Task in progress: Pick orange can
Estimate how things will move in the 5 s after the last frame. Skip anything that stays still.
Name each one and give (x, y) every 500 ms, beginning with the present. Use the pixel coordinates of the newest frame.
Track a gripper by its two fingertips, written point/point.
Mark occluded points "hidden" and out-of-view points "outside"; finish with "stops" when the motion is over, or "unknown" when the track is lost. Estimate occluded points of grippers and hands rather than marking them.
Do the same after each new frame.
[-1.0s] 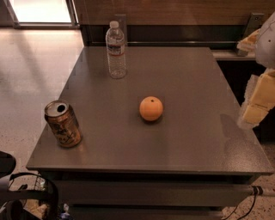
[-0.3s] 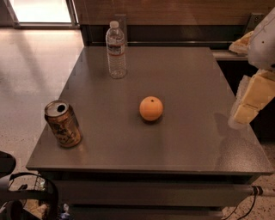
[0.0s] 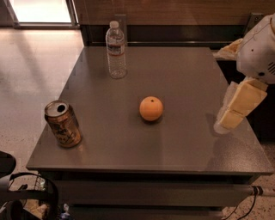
robot gripper: (216, 55)/(218, 130) (193, 57)/(185, 132) (163, 59)/(152, 131) (152, 61)/(142, 132) (140, 70)/(129, 138) (125, 81)/(113, 147) (105, 92)/(94, 156) (89, 95)/(78, 154) (72, 98)/(62, 152) (67, 103)/(58, 147) (62, 107)/(54, 142)

